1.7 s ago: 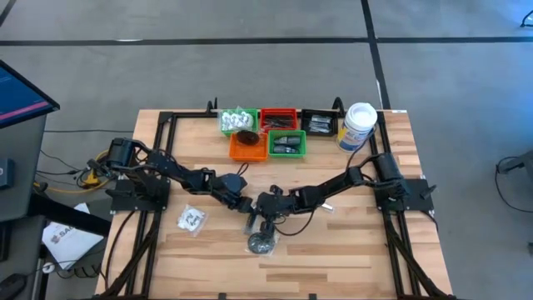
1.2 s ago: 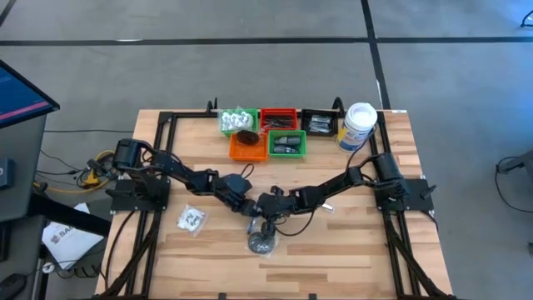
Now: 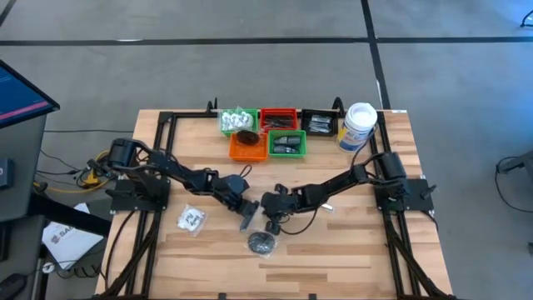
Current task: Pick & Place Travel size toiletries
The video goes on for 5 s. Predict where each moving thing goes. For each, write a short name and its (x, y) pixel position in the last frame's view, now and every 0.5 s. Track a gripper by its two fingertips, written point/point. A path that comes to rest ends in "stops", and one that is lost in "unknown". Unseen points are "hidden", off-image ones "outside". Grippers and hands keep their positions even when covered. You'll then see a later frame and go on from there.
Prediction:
dark comb in clear wrapper: (249, 217) (250, 199) (254, 180) (259, 156) (268, 118) (279, 103) (279, 100) (281, 103) (280, 110) (279, 118) (278, 122)
robot's left gripper: (251, 213)/(251, 213) (251, 196)/(251, 196) (252, 182)/(252, 182) (259, 152)/(259, 152) (273, 116)/(273, 116) (281, 101)/(281, 101) (280, 99)/(280, 99) (283, 100)/(283, 100) (284, 114)/(284, 114) (284, 115)/(284, 115) (280, 121)/(280, 121)
robot's right gripper: (264, 213)/(264, 212) (269, 210)/(269, 208) (270, 183)/(270, 180) (282, 155)/(284, 152) (298, 128)/(299, 126) (303, 123)/(304, 120) (310, 110)/(311, 108) stops

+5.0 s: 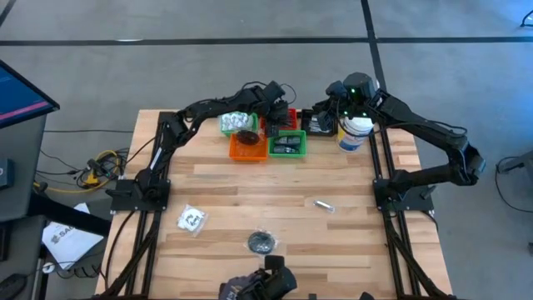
robot's left gripper: (280, 121)/(280, 121) (278, 116)/(279, 120) (284, 106)/(285, 110) (289, 116)/(289, 116) (288, 116)/(288, 116) (284, 120)/(284, 120) (282, 115)/(282, 115) (289, 106)/(289, 106) (298, 115)/(298, 115) (273, 129)/(273, 129) (250, 161)/(250, 161)
robot's right gripper: (313, 107)/(314, 106) (313, 107)/(314, 106) (313, 108)/(315, 106) (313, 108)/(315, 106) (313, 107)/(314, 106) (313, 106)/(315, 105) (313, 106)/(315, 105) (310, 114)/(312, 112) (304, 129)/(306, 126) (301, 137)/(302, 135) (293, 148)/(295, 146)

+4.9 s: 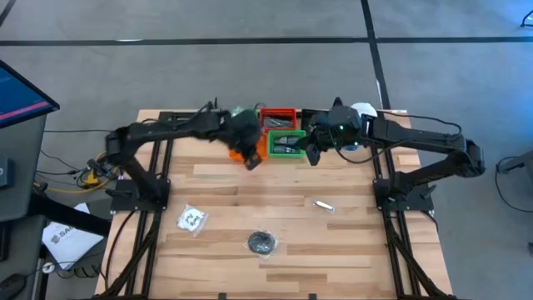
robot's left gripper: (256, 152)/(256, 152) (230, 183)/(230, 183) (214, 213)/(214, 213) (193, 228)/(193, 228) (177, 244)/(177, 244) (187, 245)/(189, 245) (192, 240)/(201, 242) (195, 232)/(204, 232) (198, 229)/(200, 229) (200, 230)/(200, 230) (202, 233)/(202, 233)
robot's right gripper: (295, 145)/(296, 143) (290, 151)/(291, 149) (261, 173)/(262, 171) (255, 183)/(256, 181) (255, 183)/(255, 181) (255, 183)/(255, 181) (255, 185)/(256, 183) (254, 182)/(255, 180) stops

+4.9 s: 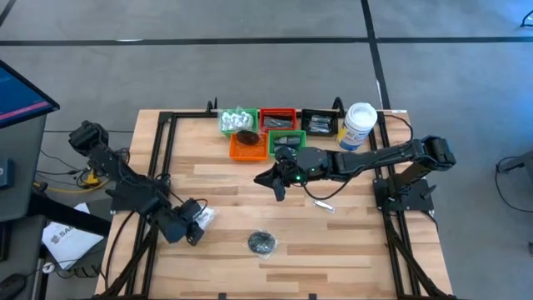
clear bag of white toiletries: (202, 219) (210, 224) (223, 221) (226, 212) (227, 201) (228, 191) (229, 186) (231, 186) (230, 184) (232, 181) (238, 172)
robot's left gripper: (202, 232)/(202, 232) (210, 234)/(210, 234) (220, 232)/(220, 232) (222, 220)/(222, 220) (217, 209)/(217, 209) (218, 199)/(218, 199) (219, 194)/(219, 194) (223, 182)/(223, 182) (224, 175)/(224, 175) (226, 168)/(226, 168) (217, 152)/(212, 152)
robot's right gripper: (254, 180)/(255, 178) (254, 181)/(255, 179) (255, 183)/(255, 180) (253, 188)/(253, 180) (250, 189)/(250, 173) (240, 191)/(241, 176) (236, 194)/(235, 178) (236, 195)/(234, 180) (236, 192)/(235, 182) (235, 185)/(235, 185) (241, 178)/(241, 178)

